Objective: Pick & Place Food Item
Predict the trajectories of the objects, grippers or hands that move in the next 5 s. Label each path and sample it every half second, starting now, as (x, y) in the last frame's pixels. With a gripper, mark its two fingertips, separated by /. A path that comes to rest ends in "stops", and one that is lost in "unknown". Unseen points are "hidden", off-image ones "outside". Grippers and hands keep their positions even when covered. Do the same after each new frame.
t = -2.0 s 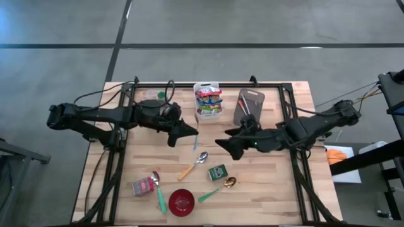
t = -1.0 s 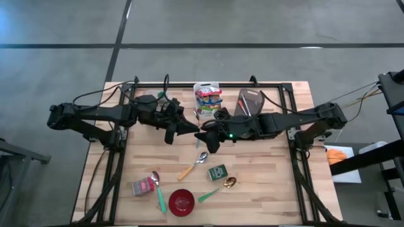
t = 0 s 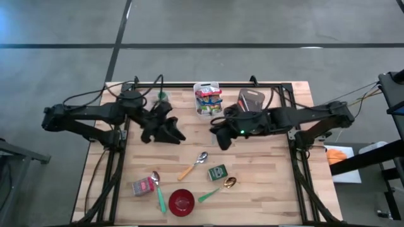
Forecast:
blue-handled spoon: (213, 127) (250, 120) (255, 131) (259, 141) (262, 140) (261, 134) (259, 120) (257, 118) (255, 111) (248, 111) (244, 112)
robot's left gripper: (186, 139)/(181, 143) (182, 141)/(177, 146) (182, 142)/(177, 146) (181, 143)/(177, 147) stops
robot's right gripper: (210, 129)/(211, 129) (246, 128)/(246, 127) (250, 146)/(249, 145) (259, 149)/(258, 148) (259, 136)/(258, 135) (257, 126)/(257, 126) (258, 115)/(257, 115) (257, 111)/(256, 111) (258, 103)/(257, 103) (252, 104)/(251, 104) (247, 107)/(246, 108)

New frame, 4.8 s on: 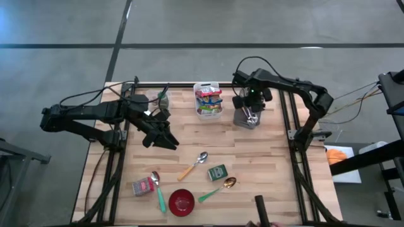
robot's right gripper: (249, 107)/(248, 108) (247, 108)/(246, 108) (248, 108)/(245, 108) (248, 110)/(244, 110) (238, 117)/(237, 116) (244, 127)/(244, 127) (226, 137)/(226, 137) (218, 154)/(218, 154) (210, 162)/(210, 162) (200, 166)/(200, 166) (217, 157)/(217, 157)

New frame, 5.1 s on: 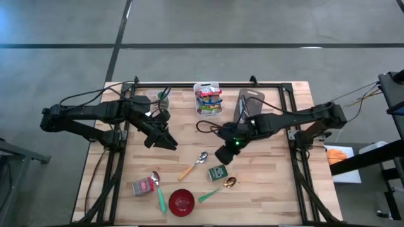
robot's left gripper: (177, 145)/(176, 150) (177, 145)/(176, 149) (172, 145)/(173, 150) (170, 143)/(172, 149) (170, 143)/(172, 149) (171, 140)/(173, 146) stops
robot's right gripper: (219, 158)/(220, 158) (221, 167)/(224, 162) (228, 171)/(223, 159) (226, 171)/(222, 160) (224, 175)/(220, 163) (223, 180)/(218, 169) (216, 179)/(213, 168) (212, 179)/(209, 168) (215, 185)/(212, 170) (212, 179)/(210, 162) (214, 179)/(210, 164)

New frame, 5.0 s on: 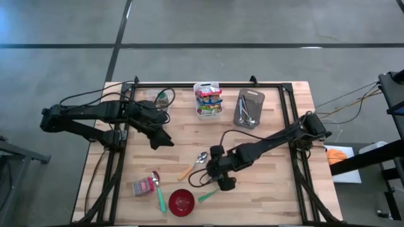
green spice tin: (218, 172) (218, 172) (218, 172) (218, 172) (218, 172) (218, 170) (212, 165) (205, 161) (205, 154) (205, 151) (204, 144)
robot's left gripper: (171, 139)/(173, 145) (171, 139)/(174, 145) (171, 139)/(174, 145) (171, 139)/(174, 145) (171, 139)/(174, 145) (171, 140)/(174, 144) (184, 148)/(189, 148) (196, 158)/(200, 156) (196, 159)/(200, 158) (197, 158)/(199, 158) (197, 154)/(198, 154)
robot's right gripper: (214, 179)/(210, 164) (221, 178)/(217, 163) (226, 177)/(220, 163) (225, 177)/(219, 163) (223, 176)/(219, 166) (225, 175)/(220, 165) (219, 169)/(213, 159) (213, 161)/(208, 151) (211, 157)/(206, 146) (209, 155)/(203, 143) (210, 152)/(208, 134)

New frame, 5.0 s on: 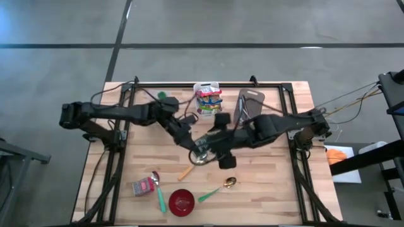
green spice tin: (204, 143) (192, 107) (184, 87) (183, 88) (184, 90) (187, 96) (192, 110) (197, 124) (198, 128) (195, 127) (182, 119)
robot's left gripper: (197, 152)/(198, 152) (195, 110)/(194, 112) (192, 93)/(189, 97) (191, 95)/(188, 100) (193, 98)/(191, 103) (194, 99)/(190, 106) (183, 108)/(176, 120) (193, 117)/(189, 129) (195, 124)/(193, 130) (194, 126)/(192, 130) (187, 122)/(186, 126)
robot's right gripper: (210, 150)/(209, 133) (207, 126)/(213, 109) (192, 109)/(198, 95) (185, 103)/(191, 89) (184, 98)/(189, 89) (186, 99)/(187, 95) (197, 119)/(198, 115) (193, 128)/(194, 124) (194, 130)/(194, 126) (195, 136)/(196, 127) (196, 138)/(198, 126)

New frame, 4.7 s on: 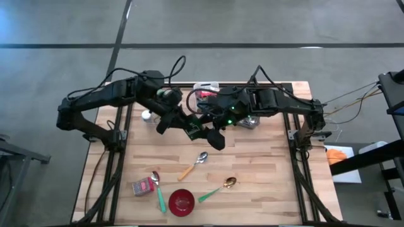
green spice tin: (193, 127) (176, 115) (158, 103) (152, 102) (154, 107) (154, 110) stops
robot's left gripper: (192, 123)/(191, 127) (182, 115)/(183, 118) (151, 95)/(155, 97) (151, 100)/(155, 101) (152, 106)/(156, 106) (152, 109)/(157, 109) (152, 110)/(157, 110) (153, 111)/(160, 111) (149, 109)/(158, 110) (142, 110)/(154, 112) (142, 127)/(148, 136)
robot's right gripper: (195, 137)/(196, 126) (198, 137)/(201, 125) (210, 146)/(213, 134) (218, 146)/(222, 133) (219, 144)/(224, 131) stops

